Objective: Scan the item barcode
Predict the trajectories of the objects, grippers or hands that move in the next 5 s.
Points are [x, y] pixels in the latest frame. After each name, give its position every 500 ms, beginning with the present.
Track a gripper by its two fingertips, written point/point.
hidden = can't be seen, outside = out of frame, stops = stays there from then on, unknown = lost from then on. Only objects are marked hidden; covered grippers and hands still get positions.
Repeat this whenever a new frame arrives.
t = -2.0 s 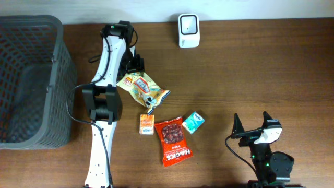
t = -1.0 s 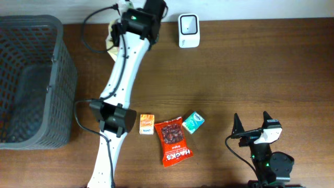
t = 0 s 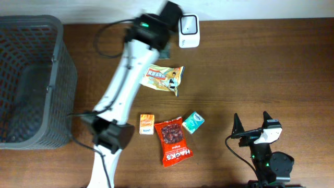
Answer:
yellow wipes packet: [159, 77] [159, 77] [159, 77] [158, 78] [158, 78] [192, 87] [209, 92] [190, 89] [191, 91] [209, 96] [220, 98]
robot's left gripper: [124, 51]/[151, 50] [111, 57]/[138, 54] [101, 57]/[129, 52] [99, 58]/[126, 53] [99, 58]/[127, 53] [99, 58]/[127, 53] [100, 59]/[127, 54] [161, 81]/[161, 81] [187, 94]/[187, 94] [172, 92]/[172, 92] [168, 83]/[168, 83]
robot's right gripper: [236, 114]/[263, 112] [228, 117]/[250, 108] [223, 94]/[240, 88] [170, 87]/[180, 92] [171, 89]/[173, 89] [218, 77]/[218, 77] [205, 83]/[205, 83] [203, 69]/[203, 69] [189, 69]/[189, 69] [195, 54]/[220, 60] [243, 76]/[267, 85]

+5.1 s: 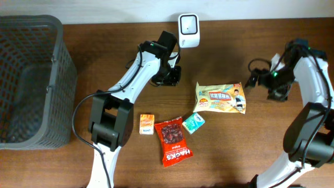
yellow wipes packet: [220, 98] [215, 97] [226, 90] [203, 92] [186, 90] [177, 91] [173, 95] [162, 96] [159, 95] [152, 96] [145, 97]
robot's left gripper: [174, 85]/[175, 85] [171, 85]/[175, 85] [171, 84]/[175, 84] [158, 87]/[161, 86] [125, 71]/[134, 69] [161, 76]/[164, 76] [150, 99]/[150, 99] [151, 82]/[151, 82] [135, 79]/[135, 79] [131, 105]/[131, 105] [119, 85]/[131, 82]
robot's right gripper: [245, 88]/[265, 98] [237, 100]/[237, 100] [238, 73]/[238, 73] [193, 73]/[193, 73] [149, 80]/[170, 81] [189, 82]/[199, 85] [206, 108]/[206, 108] [179, 89]/[179, 89] [192, 89]/[192, 89] [188, 103]/[188, 103] [183, 100]/[205, 105]

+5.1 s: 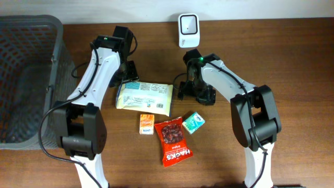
yellow wipes packet: [145, 98] [145, 98] [145, 98] [145, 98] [145, 98] [145, 98] [145, 98] [144, 97] [144, 97] [179, 95] [192, 94]
robot's left gripper: [117, 85]/[133, 81] [113, 85]/[137, 79] [113, 85]/[137, 79] [113, 85]/[137, 79] [114, 71]/[140, 66] [102, 65]/[131, 60] [101, 65]/[130, 60] [104, 72]/[131, 68] [109, 90]/[131, 85] [150, 97]/[163, 95] [138, 69]/[158, 67]
robot's right gripper: [183, 100]/[205, 105] [183, 100]/[205, 105] [183, 100]/[205, 105] [183, 100]/[205, 105] [183, 100]/[205, 105] [172, 88]/[193, 94] [158, 81]/[177, 84] [157, 91]/[173, 85] [214, 67]/[237, 73] [215, 69]/[237, 74] [188, 76]/[211, 76]

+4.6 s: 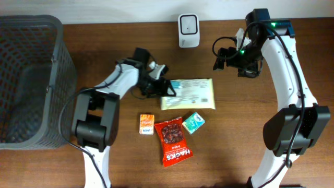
yellow wipes packet: [187, 95] [193, 94] [198, 94] [201, 93] [165, 79] [222, 81] [230, 86] [226, 78] [217, 58] [204, 34] [192, 9]
robot's left gripper: [164, 97]/[175, 95] [120, 66]/[141, 61] [98, 72]/[121, 62] [98, 72]/[121, 62] [98, 72]/[121, 62] [98, 72]/[121, 62] [98, 72]/[122, 61] [98, 71]/[122, 61] [99, 70]/[123, 60] stops
robot's right gripper: [215, 69]/[237, 75] [180, 79]/[204, 79] [169, 97]/[187, 93] [183, 96]/[183, 96] [163, 75]/[163, 75] [244, 67]/[264, 73] [219, 74]/[236, 89] [226, 83]/[226, 83] [194, 17]/[194, 17] [194, 17]/[195, 17] [195, 8]/[195, 8]

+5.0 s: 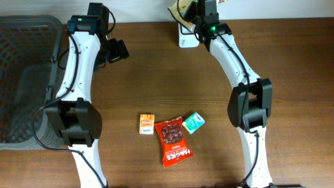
yellow wipes packet: [192, 9] [231, 26] [272, 50] [321, 104] stops
robot's left gripper: [100, 68]/[124, 59] [100, 68]/[124, 58] [101, 68]/[124, 58] [102, 69]/[126, 59] [132, 97]/[156, 97] [121, 108]/[149, 110] [136, 115]/[146, 114] [146, 109]/[146, 109] [145, 79]/[145, 79] [161, 85]/[178, 89] [94, 65]/[119, 55]
robot's right gripper: [195, 8]/[195, 8] [187, 21]/[187, 21] [300, 59]/[300, 59] [305, 80]/[309, 88] [224, 67]/[242, 77] [248, 67]/[272, 76] [247, 67]/[271, 76] [243, 66]/[267, 74] [240, 72]/[264, 80] [238, 70]/[261, 78] [166, 102]/[180, 97]

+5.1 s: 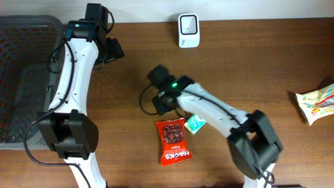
small orange tissue pack: hidden hidden hidden [165, 88] [165, 89] [190, 32] [197, 15] [211, 27] [312, 81] [297, 77] [297, 77]
robot's left gripper: [91, 66]/[115, 56] [87, 69]/[112, 58] [87, 69]/[112, 58] [88, 68]/[112, 58] [87, 69]/[112, 58] [87, 69]/[112, 58] [87, 69]/[112, 58] [87, 69]/[112, 59] [87, 70]/[112, 59] [122, 73]/[147, 70] [110, 73]/[136, 69]
robot's right gripper: [160, 108]/[173, 101] [160, 107]/[167, 103] [167, 54]/[167, 54] [155, 84]/[162, 80] [159, 94]/[165, 89] [177, 31]/[177, 32] [188, 18]/[189, 18] [212, 25]/[212, 25] [317, 83]/[317, 83] [287, 51]/[304, 70] [198, 94]/[221, 100]

